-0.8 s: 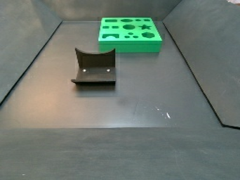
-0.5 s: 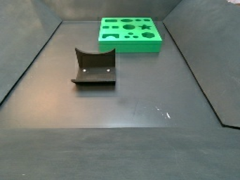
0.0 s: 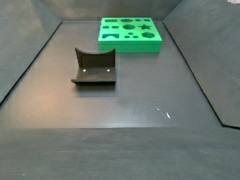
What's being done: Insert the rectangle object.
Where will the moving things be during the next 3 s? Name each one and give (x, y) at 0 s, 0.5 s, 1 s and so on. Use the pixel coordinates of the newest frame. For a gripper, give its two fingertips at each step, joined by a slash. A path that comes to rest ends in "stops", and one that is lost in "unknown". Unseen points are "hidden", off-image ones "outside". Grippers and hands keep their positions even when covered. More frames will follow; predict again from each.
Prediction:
blue rectangular peg: hidden (116, 1) (115, 4) (114, 7) (113, 9) (111, 10) (109, 10)
robot gripper: outside outside outside outside (114, 6)/(113, 4) (112, 8)/(111, 6) (110, 11)/(110, 8)

